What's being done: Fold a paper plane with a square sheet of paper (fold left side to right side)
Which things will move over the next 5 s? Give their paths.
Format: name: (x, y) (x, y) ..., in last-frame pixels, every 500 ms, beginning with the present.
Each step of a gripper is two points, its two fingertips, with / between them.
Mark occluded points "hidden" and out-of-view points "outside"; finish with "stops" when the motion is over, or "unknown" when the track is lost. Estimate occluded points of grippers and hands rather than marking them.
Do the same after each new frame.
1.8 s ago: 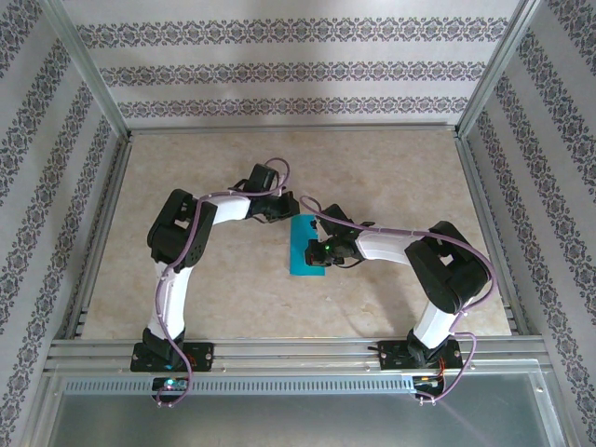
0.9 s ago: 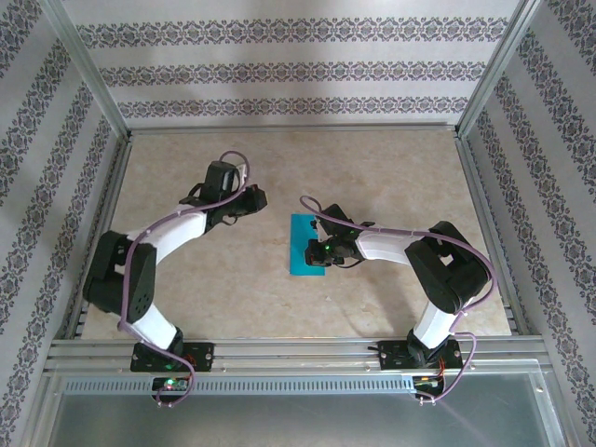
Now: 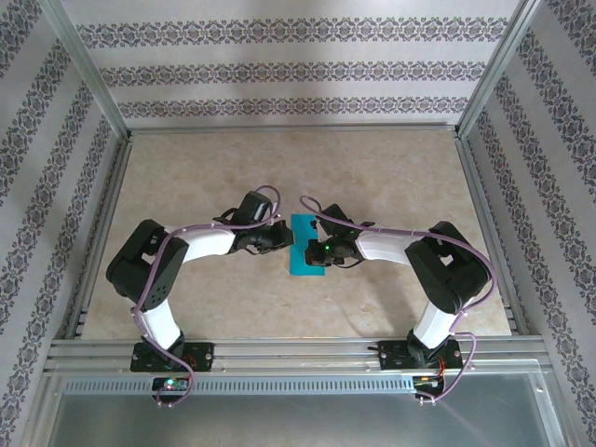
robot's left gripper: (293, 242)/(294, 242) (299, 247)/(299, 247) (297, 249)/(298, 249) (299, 249)/(299, 249) (299, 249)/(299, 249) (302, 245)/(302, 244) (299, 251)/(300, 251) (298, 262)/(299, 262) (297, 272)/(298, 272) (295, 279)/(295, 279) (293, 256)/(294, 256)
robot's right gripper: (309, 261)/(309, 261) (309, 261)/(309, 261) (313, 261)/(313, 261) (310, 236)/(310, 237) (304, 237)/(305, 237) (305, 236)/(306, 236) (305, 236)/(305, 236) (305, 236)/(306, 236) (305, 236)/(306, 236) (304, 236)/(305, 236) (309, 222)/(319, 225)

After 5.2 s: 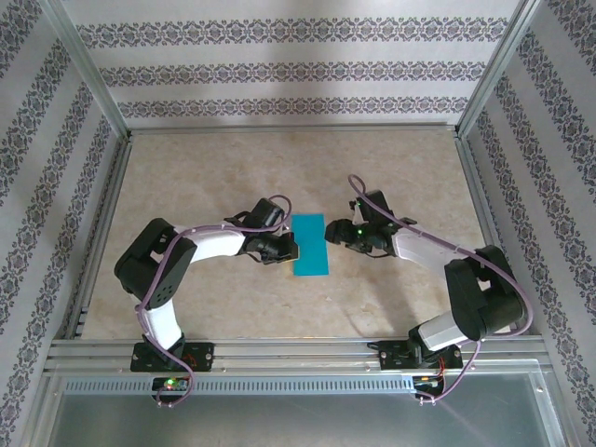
robot's left gripper: (297, 257)/(298, 257) (298, 256)/(298, 256) (294, 257)/(295, 257) (294, 259)/(294, 259) (294, 259)/(294, 259) (294, 259)/(294, 259) (294, 259)/(294, 259) (294, 259)/(294, 259) (294, 259)/(294, 259) (292, 246)/(305, 249) (315, 259)/(330, 271)
robot's right gripper: (327, 236)/(342, 242) (334, 254)/(350, 259) (335, 258)/(349, 263) (331, 260)/(342, 264) (325, 267)/(334, 272) (320, 264)/(327, 268) (317, 256)/(324, 260) (317, 247)/(323, 252) (321, 245)/(322, 246) stops

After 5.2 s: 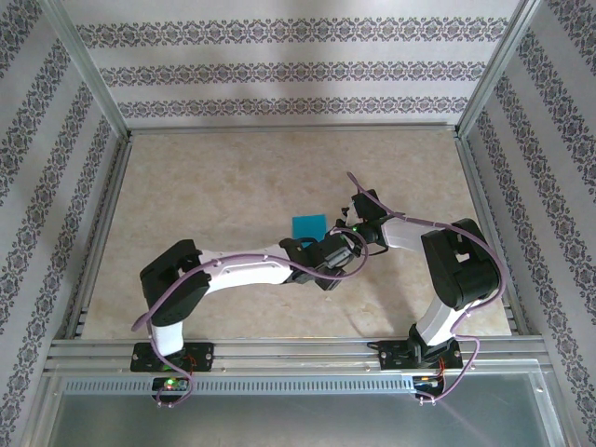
robot's left gripper: (319, 260)/(335, 275) (321, 265)/(324, 268) (322, 266)/(322, 267) (320, 264)/(320, 264) (322, 263)/(322, 264) (319, 262)/(319, 262) (309, 258)/(309, 258) (303, 259)/(303, 259) stops
robot's right gripper: (323, 246)/(323, 246) (323, 245)/(323, 245) (325, 238)/(331, 243) (350, 227)/(352, 229) (329, 268)/(330, 268) (330, 276)/(330, 276) stops

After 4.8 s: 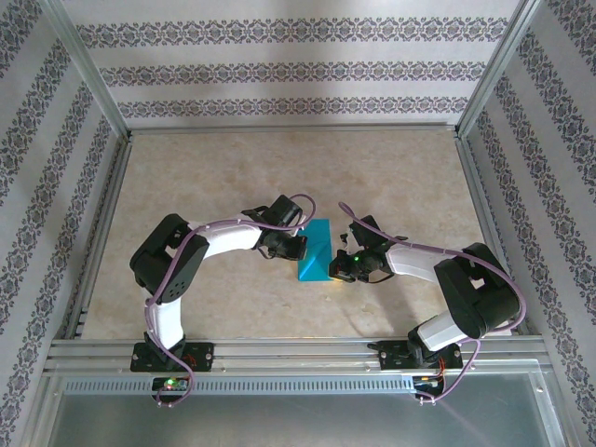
robot's left gripper: (301, 255)/(302, 256) (302, 255)/(302, 255) (302, 256)/(302, 256) (302, 255)/(303, 255) (302, 255)/(303, 255) (302, 255)/(303, 255) (302, 255)/(303, 255) (303, 255)/(303, 255) (302, 254)/(303, 254) (298, 239)/(302, 239) (308, 268)/(309, 268)
robot's right gripper: (330, 276)/(331, 276) (330, 276)/(331, 276) (330, 276)/(331, 276) (331, 276)/(333, 276) (323, 257)/(323, 257) (312, 252)/(313, 252) (312, 253)/(313, 253) (315, 255)/(315, 256) stops

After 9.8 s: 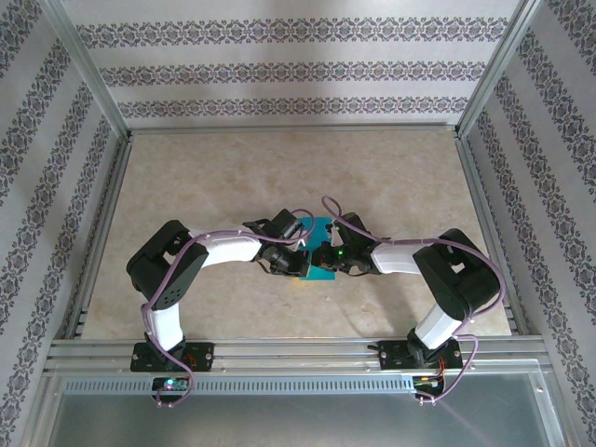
robot's left gripper: (305, 275)/(305, 275) (305, 275)/(305, 275) (306, 274)/(306, 274) (305, 275)/(306, 275) (306, 275)/(306, 275) (306, 275)/(306, 275) (312, 272)/(312, 272) (316, 269)/(316, 269) (314, 270)/(314, 270) (310, 274)/(310, 274) (305, 279)/(305, 279)
robot's right gripper: (312, 261)/(313, 262) (321, 255)/(322, 255) (334, 246)/(334, 246) (342, 238)/(342, 238) (320, 253)/(321, 253) (320, 257)/(320, 257) stops

